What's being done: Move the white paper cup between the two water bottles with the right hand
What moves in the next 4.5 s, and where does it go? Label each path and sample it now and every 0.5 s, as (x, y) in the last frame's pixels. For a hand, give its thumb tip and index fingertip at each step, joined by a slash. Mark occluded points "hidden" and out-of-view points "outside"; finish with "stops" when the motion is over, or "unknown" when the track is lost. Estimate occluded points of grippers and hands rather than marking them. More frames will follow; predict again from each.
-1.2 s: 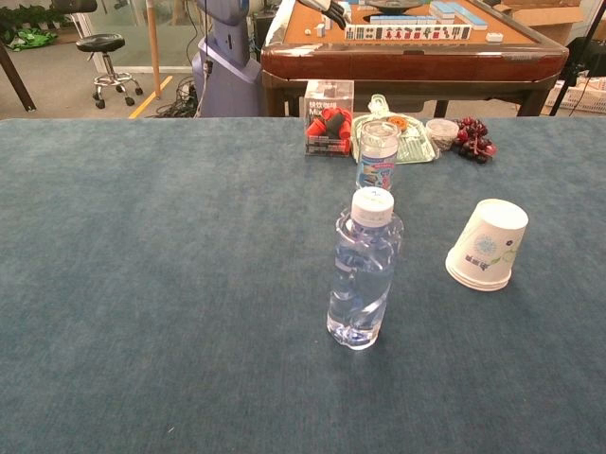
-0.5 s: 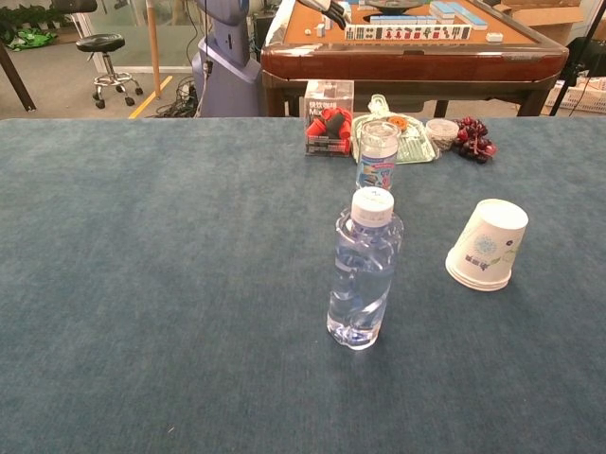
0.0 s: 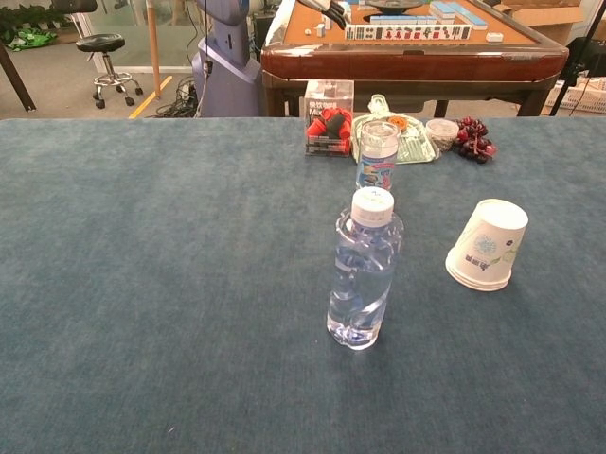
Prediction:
white paper cup stack: (487, 246) (487, 246) (487, 246) (476, 244) (447, 237) (409, 231) (379, 227) (371, 225) stops
five-fingered robot hand: outside (569, 217)/(604, 177) (546, 233)/(593, 197) (511, 244)/(564, 211) (476, 238)/(521, 207) (435, 232)/(472, 201) (404, 231)/(439, 200) (437, 229)/(461, 197) (497, 228)/(500, 195) outside

